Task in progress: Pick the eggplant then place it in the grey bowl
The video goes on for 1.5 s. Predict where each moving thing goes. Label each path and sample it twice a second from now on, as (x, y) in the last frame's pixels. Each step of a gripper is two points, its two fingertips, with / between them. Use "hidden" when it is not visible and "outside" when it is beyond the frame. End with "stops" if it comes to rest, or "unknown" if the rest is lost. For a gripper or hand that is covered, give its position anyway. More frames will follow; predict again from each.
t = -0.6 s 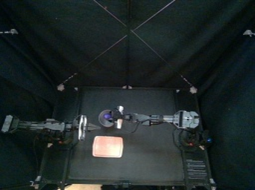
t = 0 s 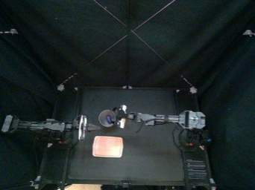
right gripper: (108, 112)/(110, 123) (131, 112)/(133, 123) (152, 118)/(151, 128) (154, 121)/(153, 131)

